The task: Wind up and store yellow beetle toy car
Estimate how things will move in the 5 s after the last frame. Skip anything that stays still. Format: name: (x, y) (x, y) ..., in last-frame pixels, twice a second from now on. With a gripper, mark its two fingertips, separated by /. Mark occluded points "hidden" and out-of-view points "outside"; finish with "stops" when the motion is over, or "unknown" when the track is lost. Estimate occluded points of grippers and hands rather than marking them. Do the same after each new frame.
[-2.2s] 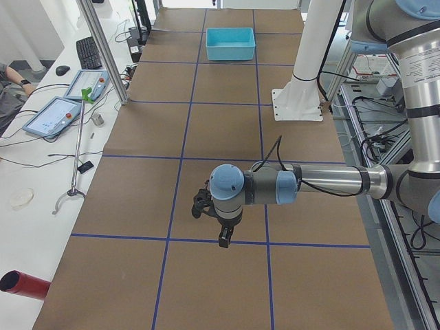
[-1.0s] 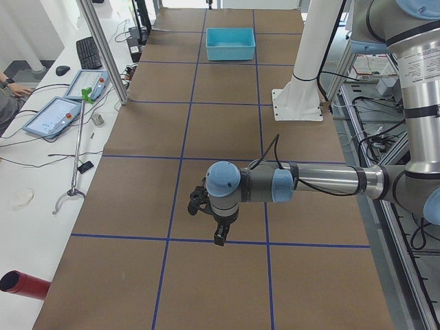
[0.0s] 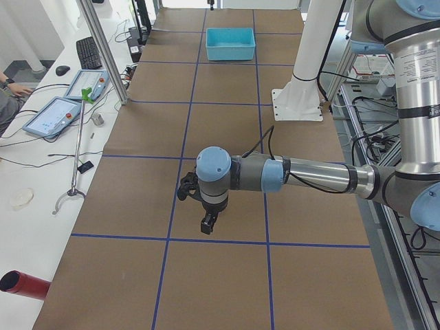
robot's left gripper: (211, 231)/(221, 208) (203, 220)/(217, 200) (199, 205)/(218, 190) (196, 186)/(218, 179) (197, 175)/(219, 171) (200, 165)/(221, 164) (208, 166)/(228, 166) (209, 178)/(229, 177) (208, 192)/(227, 191) (203, 191)/(222, 191) (201, 194)/(221, 193)

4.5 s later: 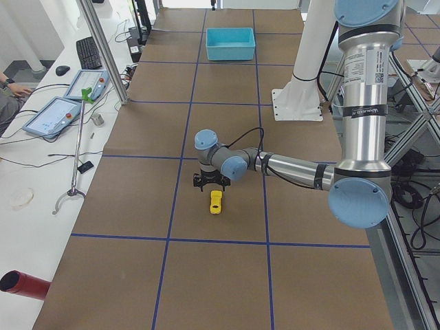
robot's left gripper: (203, 191)/(222, 191) (201, 194)/(221, 193) (204, 195)/(223, 194) (206, 196)/(225, 195) (206, 197)/(225, 196) (207, 198)/(224, 197) (211, 198)/(221, 198) (213, 189)/(223, 189) stops

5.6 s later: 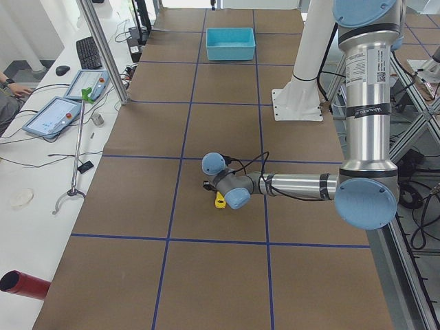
yellow beetle toy car: (221, 198) (221, 199) (222, 201) (222, 205) (221, 208) (220, 212) (219, 217) (219, 221) (218, 224) (218, 227) (220, 217)
robot's left gripper: (217, 193)/(227, 193) (217, 193)/(227, 194) (218, 195)/(228, 196) (217, 198)/(227, 198) (216, 202)/(227, 203) (216, 206)/(227, 208) (216, 211)/(226, 213) (215, 214)/(226, 216) (215, 217)/(226, 219) (215, 219)/(226, 221) (211, 225)/(230, 227)

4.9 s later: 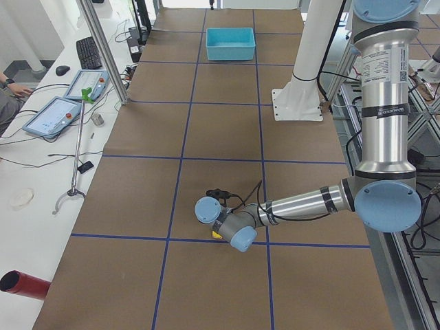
yellow beetle toy car: (218, 228) (230, 174) (238, 135) (243, 104) (245, 93) (246, 90) stops
robot's left gripper: (212, 224)/(229, 226) (209, 227)/(230, 228) (206, 225)/(227, 225) (204, 224)/(224, 220) (201, 228)/(220, 218) (196, 225)/(214, 210) (196, 209)/(210, 190) (196, 212)/(209, 191) (200, 231)/(210, 207) (202, 244)/(211, 219) (204, 248)/(211, 223)
robot's right gripper: (212, 12)/(213, 6) (212, 12)/(213, 6) (212, 12)/(213, 6) (212, 12)/(213, 6) (212, 12)/(213, 6) (212, 12)/(212, 6) (212, 15)/(210, 9) (211, 21)/(206, 15) (213, 33)/(206, 28) (224, 45)/(213, 41) (241, 60)/(228, 59)

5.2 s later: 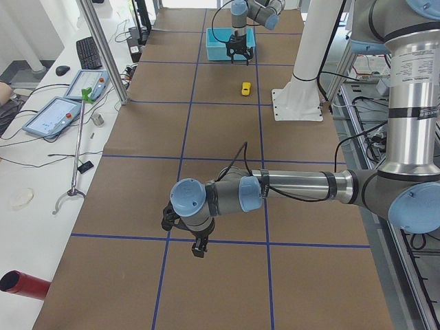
yellow beetle toy car: (246, 89) (246, 89) (246, 89) (245, 87) (244, 86) (239, 78) (227, 57) (228, 50) (229, 43) (230, 39) (230, 40)
robot's right gripper: (246, 66)/(232, 65) (255, 82)/(241, 80) (255, 87)/(241, 85) (254, 89)/(240, 87) (250, 90)/(243, 89) (242, 78)/(235, 77) (230, 59)/(224, 58) (230, 39)/(224, 39) (232, 38)/(226, 38) (232, 41)/(226, 41) (232, 45)/(226, 45)

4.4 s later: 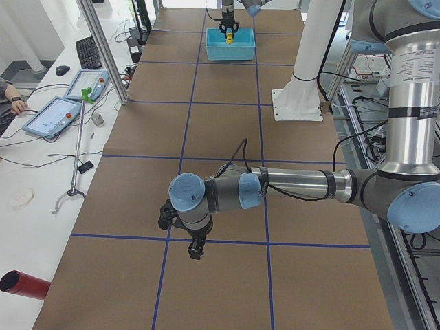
robot's right gripper: (232, 40)/(226, 40) (232, 44)/(226, 44) (232, 46)/(226, 46) (235, 44)/(224, 45) (232, 35)/(220, 35) (224, 15)/(214, 11) (224, 5)/(218, 1) (219, 2)/outside (217, 2)/outside (215, 4)/outside (213, 7)/(214, 0)

